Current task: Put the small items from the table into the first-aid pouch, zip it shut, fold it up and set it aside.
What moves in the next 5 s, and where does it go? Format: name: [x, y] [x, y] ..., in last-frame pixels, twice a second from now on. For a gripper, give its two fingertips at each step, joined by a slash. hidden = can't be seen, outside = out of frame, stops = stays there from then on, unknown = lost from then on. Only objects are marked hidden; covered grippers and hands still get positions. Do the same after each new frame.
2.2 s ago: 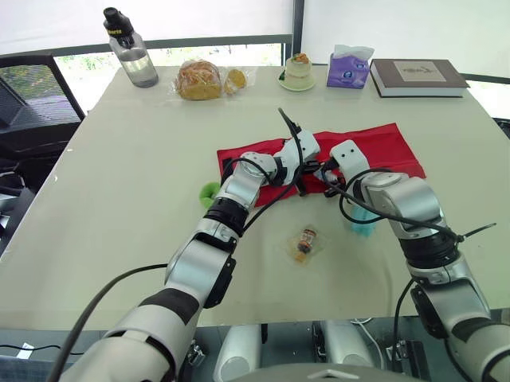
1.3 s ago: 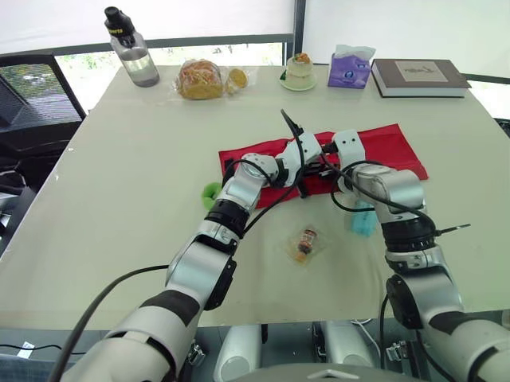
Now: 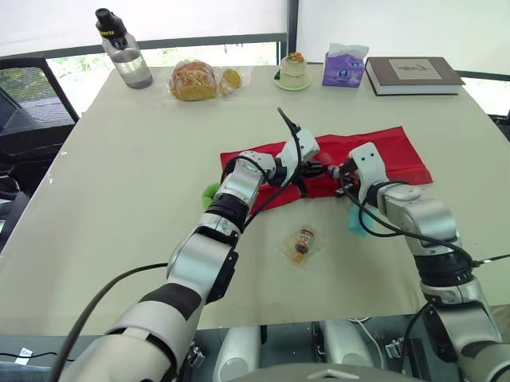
red first-aid pouch: [325, 169] [323, 168] [315, 167] [304, 165] [300, 165] [300, 165] [300, 165] [300, 164] [301, 163] [304, 163] [310, 164]
white bandage roll: [331, 169] [322, 159] [311, 153] [301, 154] [298, 154] [298, 154] [298, 154] [298, 154] [300, 153] [304, 153] [310, 153]
small brown roll in clear wrapper: [303, 244] [303, 244] [303, 244] [304, 244] [305, 244] [305, 244] [305, 244] [305, 244] [310, 230] [335, 191] [334, 181]
green ring zipper pull: [214, 197] [212, 197] [204, 196] [192, 194] [188, 192] [188, 192] [189, 190] [189, 190] [190, 190] [194, 191] [201, 192]
left gripper: [325, 166]/[325, 170] [322, 165]/[322, 169] [313, 164]/[313, 168] [300, 164]/[300, 167] [296, 163]/[296, 166] [296, 163]/[296, 166] [297, 163]/[297, 166] [297, 162]/[297, 165] [298, 163]/[298, 166] [303, 164]/[303, 167] [312, 163]/[312, 167]
right gripper: [328, 171]/[332, 167] [326, 171]/[330, 167] [348, 184]/[354, 173] [428, 209]/[435, 179] [487, 219]/[492, 177] [451, 231]/[452, 187] [351, 246]/[344, 204] [318, 254]/[306, 224] [318, 235]/[312, 220] [342, 199]/[343, 192] [339, 187]/[342, 182]

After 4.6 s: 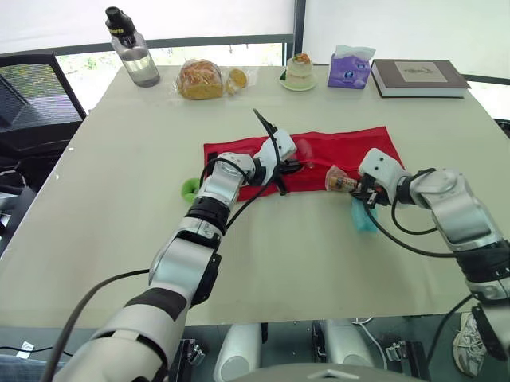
red first-aid pouch: [304, 163] [312, 164] [311, 166] [309, 170] [308, 176] [307, 179] [307, 181] [308, 182] [303, 181] [293, 177] [270, 174]
white bandage roll: [304, 153] [312, 153] [312, 154] [312, 156] hidden [310, 163] [310, 164] [311, 164] [304, 164] [292, 162] [268, 159]
small brown roll in clear wrapper: [341, 181] [332, 181] [352, 168] [346, 166] hidden [336, 177] [333, 173] [327, 166] [317, 161] [305, 158] [280, 157]
light blue packet: [364, 212] [365, 213] [363, 212] [363, 212] [362, 212] [359, 212] [358, 212] [357, 212] [355, 212] stops
green ring zipper pull: [194, 191] [203, 193] [206, 205] [210, 213] [214, 219] hidden hidden hidden hidden hidden hidden
left gripper: [304, 164]/[304, 167] [314, 163]/[314, 167] [316, 168]/[316, 171] [319, 171]/[319, 175] [320, 176]/[320, 179] [318, 179]/[318, 182] [317, 181]/[317, 184] [318, 183]/[318, 186] [309, 182]/[309, 186] [293, 180]/[293, 183] [264, 176]/[264, 180]
right gripper: [347, 191]/[351, 185] [336, 186]/[340, 181] [347, 169]/[352, 164] [336, 167]/[341, 162] [336, 171]/[340, 166] [350, 180]/[354, 176] [347, 183]/[351, 179] [333, 181]/[337, 177] [339, 179]/[343, 176] [359, 178]/[363, 175] [389, 201]/[404, 182]

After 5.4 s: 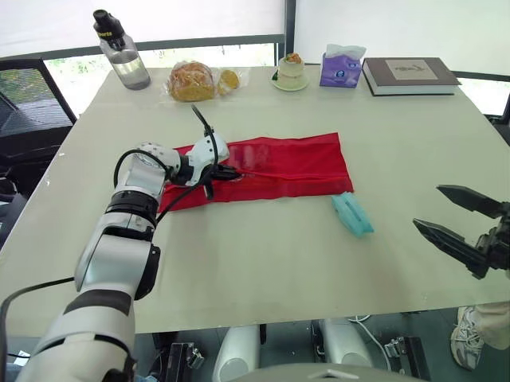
red first-aid pouch: [251, 171] [254, 168] [254, 168] [253, 167] [253, 167] [253, 167] [253, 167] [255, 167] [264, 168] [271, 170] [282, 173]
light blue packet: [352, 213] [357, 215] [358, 216] [358, 216] [358, 216] [358, 216] [358, 215] [356, 207] [351, 188] [342, 177] [350, 167]
green ring zipper pull: hidden [138, 193] [137, 193] [137, 193] [137, 193] [137, 193] [137, 193] [140, 193] [148, 193] [155, 194] [167, 195]
left gripper: [241, 174]/[241, 177] [269, 155]/[274, 180] [299, 156]/[308, 184] [306, 160]/[314, 183] [308, 164]/[311, 175] [309, 166]/[309, 169] [312, 164]/[312, 168] [314, 163]/[314, 166] [323, 163]/[323, 166] [333, 165]/[333, 168] [345, 168]/[345, 171]
right gripper: [413, 220]/[437, 187] [401, 219]/[424, 185] [399, 220]/[424, 187] [401, 222]/[427, 190] [400, 224]/[426, 191] [391, 230]/[417, 201] [363, 236]/[389, 215] [363, 222]/[373, 214] [358, 201]/[364, 196] [347, 190]/[354, 184] [340, 183]/[357, 170]

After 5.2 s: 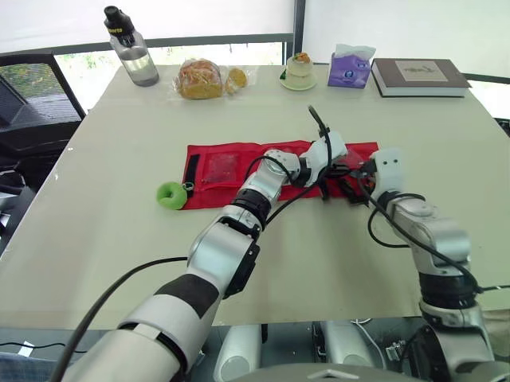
red first-aid pouch: [286, 174] [286, 174] [287, 174] [321, 180] [376, 192] [375, 193] [375, 193] [376, 193] [379, 192] [381, 192] [384, 192]
white bandage roll: hidden hidden [282, 162] [315, 169] [369, 179] [369, 179] [369, 179] [369, 179] [372, 179] [375, 180] [377, 181]
small brown roll in clear wrapper: hidden hidden [299, 162] [332, 169] [386, 179] [386, 179] [386, 179] [387, 179] [389, 180] [391, 180] [393, 181]
light blue packet: [353, 162] [351, 163] [350, 163] [385, 170] [443, 181] [443, 181] [443, 181] [444, 181] [446, 181] [448, 182] [450, 183]
green ring zipper pull: [171, 196] [171, 198] hidden hidden [258, 213] [258, 213] [260, 213] [260, 213] [263, 215] [265, 218] [268, 219]
left gripper: [351, 169]/[351, 172] [353, 156]/[363, 175] [314, 155]/[324, 188] [278, 164]/[285, 199] [262, 169]/[271, 207] [255, 167]/[266, 192] [268, 173]/[273, 178] [280, 174]/[281, 179] [284, 180]/[284, 184] [287, 187]/[287, 190] [290, 190]/[290, 194]
right gripper: [338, 180]/[359, 165] [364, 195]/[394, 184] [373, 193]/[389, 190] [406, 197]/[412, 194] [466, 205]/[470, 200] [429, 201]/[464, 182] [383, 187]/[412, 161] [362, 195]/[387, 163] [328, 211]/[347, 175] [293, 227]/[308, 186] [276, 234]/[285, 200]

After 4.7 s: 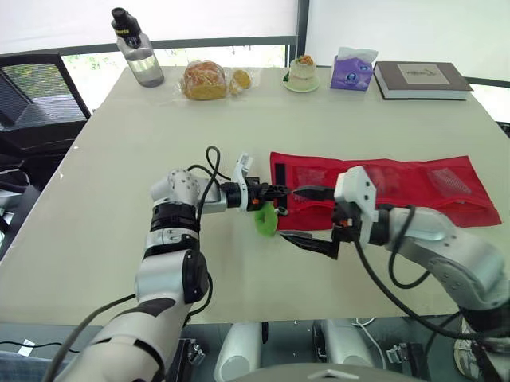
red first-aid pouch: [382, 192] [385, 193] [387, 193] [385, 194] [378, 193] [356, 189] [319, 185] [300, 186] [287, 188] stops
white bandage roll: [376, 180] [378, 181] [379, 182] [377, 181] [370, 181] [350, 178] [315, 176] [298, 177] [287, 178] stops
small brown roll in clear wrapper: [392, 181] [394, 182] [396, 182] [394, 181] hidden [366, 177] [331, 175] [313, 175] [302, 177] stops
light blue packet: [449, 182] [451, 183] [452, 184] [450, 182] [443, 179] [423, 176] [391, 174] [374, 173] [362, 172] stops
green ring zipper pull: [266, 219] [269, 220] [274, 219] [295, 211] [349, 187] [414, 188] [444, 188] [438, 189] [424, 191] stops
left gripper: [288, 189]/[288, 193] [292, 191]/[292, 194] [294, 193]/[294, 196] [294, 195]/[294, 198] [286, 197]/[286, 200] [265, 193]/[265, 197] [229, 190]/[229, 193] [206, 192]/[208, 195] [188, 195]/[193, 198] [198, 169]/[210, 182] [242, 159]/[249, 191]
right gripper: [280, 233]/[292, 191] [273, 235]/[281, 206] [272, 235]/[276, 219] [297, 222]/[301, 216] [346, 195]/[351, 191] [414, 195]/[418, 191] [442, 194]/[446, 190] [426, 199]/[437, 197] [401, 206]/[422, 206] [388, 210]/[399, 207] [385, 198]/[387, 193]

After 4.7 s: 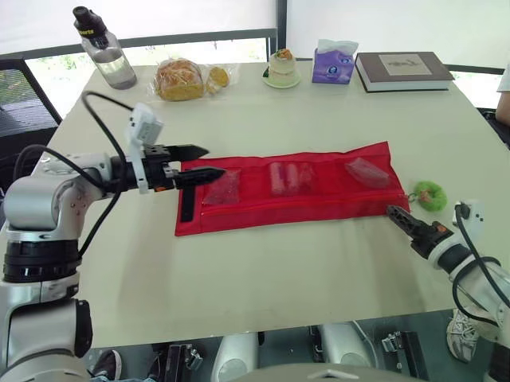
red first-aid pouch: [290, 189] [284, 188] [286, 187] [283, 186] [279, 185] [310, 186] [321, 188] [288, 191] [293, 189] stops
white bandage roll: [290, 177] [285, 176] [288, 175] [285, 174] [281, 174] [306, 177] [325, 180] hidden hidden hidden hidden
small brown roll in clear wrapper: [307, 177] [300, 175] [303, 174] [300, 174] [296, 173] [321, 177] [341, 180] hidden hidden hidden hidden
light blue packet: [367, 173] [360, 169] [363, 169] [359, 168] [353, 167] [378, 165] [398, 163] hidden hidden hidden hidden
green ring zipper pull: [430, 196] [421, 193] [424, 193] [416, 189] [406, 183] [440, 178] [425, 180] [322, 195] [280, 194] stops
left gripper: [210, 151]/[226, 171] [264, 165]/[265, 204] [269, 169]/[270, 209] [273, 163]/[275, 204] [277, 155]/[280, 196] [276, 148]/[281, 187] [271, 144]/[279, 181] [262, 143]/[274, 179] [250, 148]/[265, 180] [220, 169]/[239, 187] [227, 190]/[238, 202]
right gripper: [386, 210]/[389, 205] [383, 189]/[386, 185] [390, 191]/[393, 187] [387, 190]/[390, 186] [381, 189]/[384, 185] [413, 181]/[416, 177] [400, 184]/[404, 180] [308, 208]/[311, 204] [298, 205]/[320, 179] [304, 204]/[323, 175] [323, 201]/[338, 164]

